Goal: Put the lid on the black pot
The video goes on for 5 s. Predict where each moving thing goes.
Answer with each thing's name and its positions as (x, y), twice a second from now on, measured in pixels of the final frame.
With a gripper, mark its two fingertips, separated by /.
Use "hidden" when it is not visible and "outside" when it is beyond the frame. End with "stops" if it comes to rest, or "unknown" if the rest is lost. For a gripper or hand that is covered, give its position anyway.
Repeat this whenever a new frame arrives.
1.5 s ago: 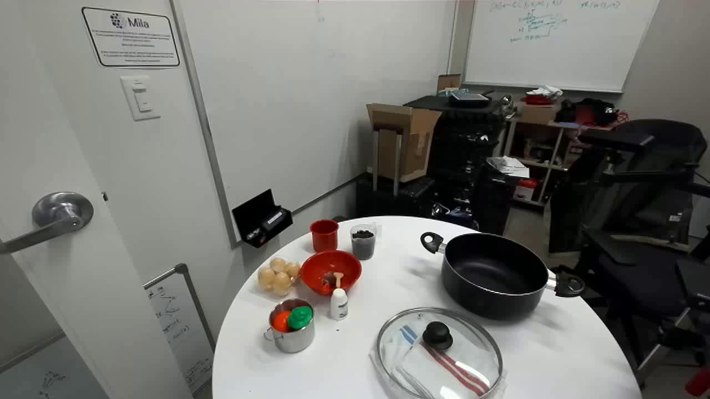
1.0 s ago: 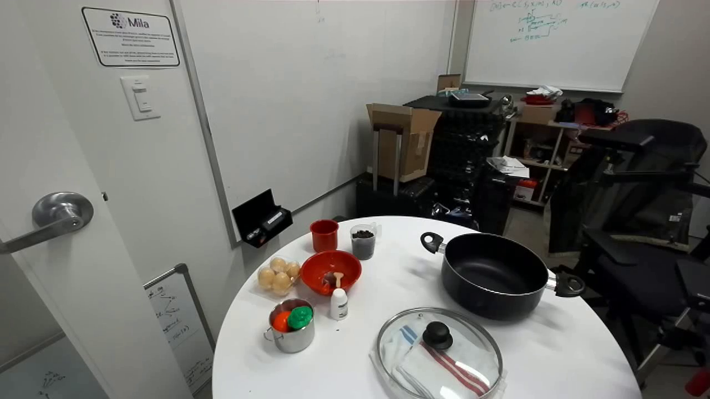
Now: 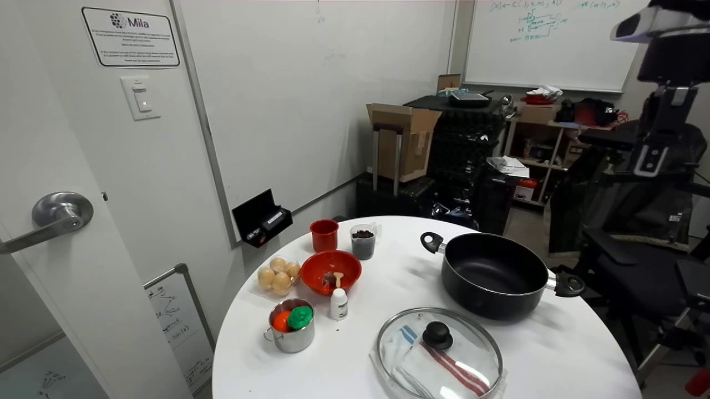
gripper: (636, 163)/(642, 174) (563, 197)/(562, 214) (502, 232)/(495, 253) (469, 258)/(460, 282) (457, 286)/(448, 312) (454, 307)/(448, 337) (446, 314)/(442, 345) (440, 313)/(434, 344) (436, 325)/(432, 344) (434, 325)/(431, 342) (431, 318)/(428, 335)

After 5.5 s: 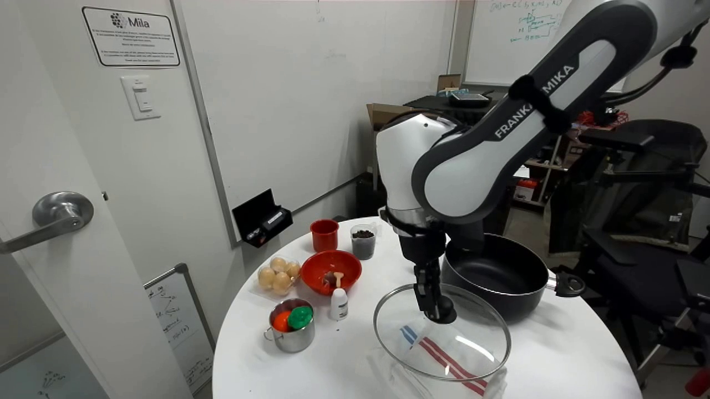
glass lid with black knob: (443, 331) (446, 304) (457, 280) (470, 260) (482, 251) (489, 246) (492, 245) (495, 244) (499, 246) (502, 253) (502, 255)
gripper: (436, 301)/(433, 317) (441, 276)/(437, 291) (453, 250)/(446, 262) (470, 237)/(461, 247) (484, 230)/(473, 238) (492, 227)/(480, 233) (495, 226)/(482, 231) (499, 226)/(485, 231) (504, 229)/(490, 233) (507, 236)/(492, 241) (507, 237)/(492, 242)

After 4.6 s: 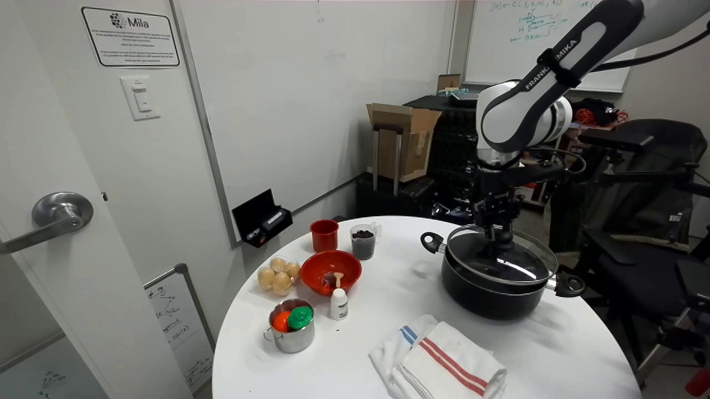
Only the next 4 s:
gripper: (507, 236)/(493, 241) (506, 237)/(492, 242) (506, 239)/(492, 244) (506, 243)/(492, 248) (505, 244)/(491, 249) (502, 242)/(487, 247) (500, 244)/(486, 249) (501, 240)/(481, 247) (502, 234)/(476, 243)

